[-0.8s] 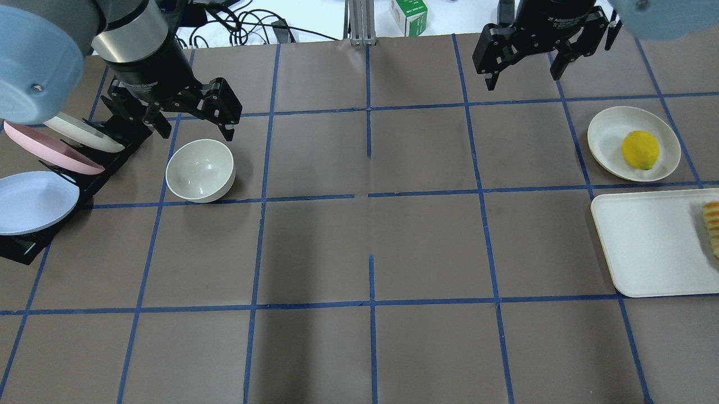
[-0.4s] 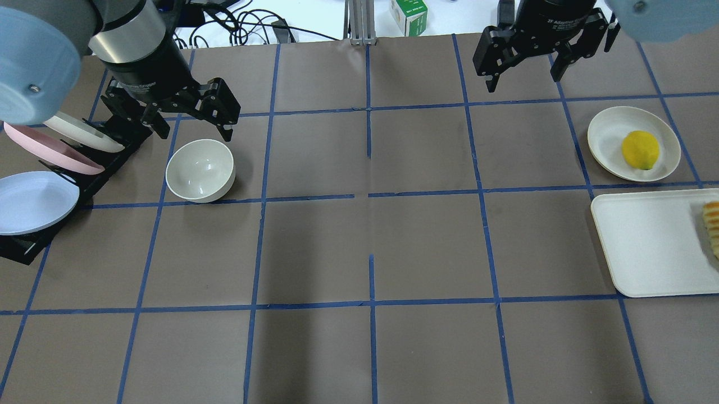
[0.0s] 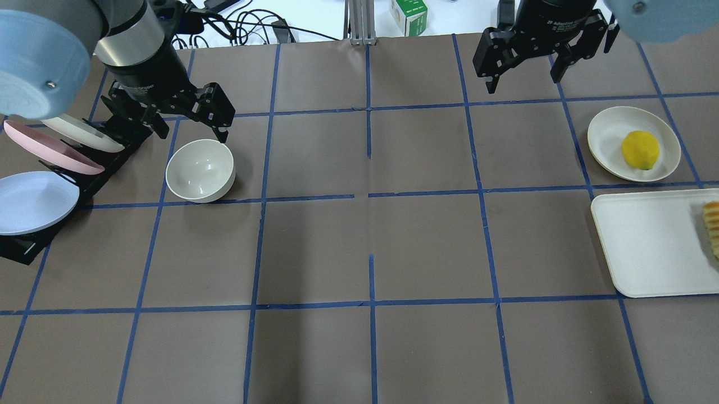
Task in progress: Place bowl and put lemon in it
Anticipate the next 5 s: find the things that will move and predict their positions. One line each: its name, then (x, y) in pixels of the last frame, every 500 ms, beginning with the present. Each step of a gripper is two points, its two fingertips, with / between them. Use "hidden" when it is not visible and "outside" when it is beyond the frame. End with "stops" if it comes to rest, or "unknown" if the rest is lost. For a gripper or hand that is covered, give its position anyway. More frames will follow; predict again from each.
white bowl: (200, 171) (200, 171) (200, 171) (199, 171) (199, 171) (228, 162) (322, 161) (355, 168) (359, 172) (363, 175) (365, 176)
yellow lemon: (640, 149) (640, 149) (640, 149) (640, 149) (640, 149) (640, 149) (655, 130) (655, 112) (543, 127) (430, 141) (374, 158)
robot's left gripper: (160, 131)/(210, 134) (144, 144)/(183, 145) (150, 167)/(185, 169) (164, 179)/(189, 179) (179, 180)/(179, 180) (203, 166)/(203, 166) (294, 171)/(294, 171) (335, 185)/(335, 185) (331, 173)/(339, 172) (249, 141)/(292, 139) (171, 132)/(224, 131)
robot's right gripper: (491, 89)/(550, 80) (580, 75)/(637, 69) (678, 95)/outside (660, 120)/(703, 114) (628, 144)/(664, 139) (623, 147)/(651, 144) (637, 126)/(662, 122) (594, 102)/(622, 97) (479, 107)/(507, 104) (391, 130)/(418, 129) (357, 155)/(383, 154)

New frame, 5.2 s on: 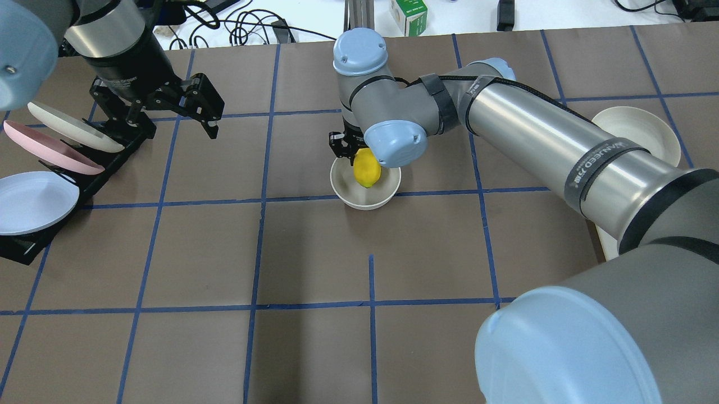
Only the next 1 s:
robot's right gripper: (355, 163)/(379, 162) (348, 168)/(387, 165) (366, 131)/(412, 128)

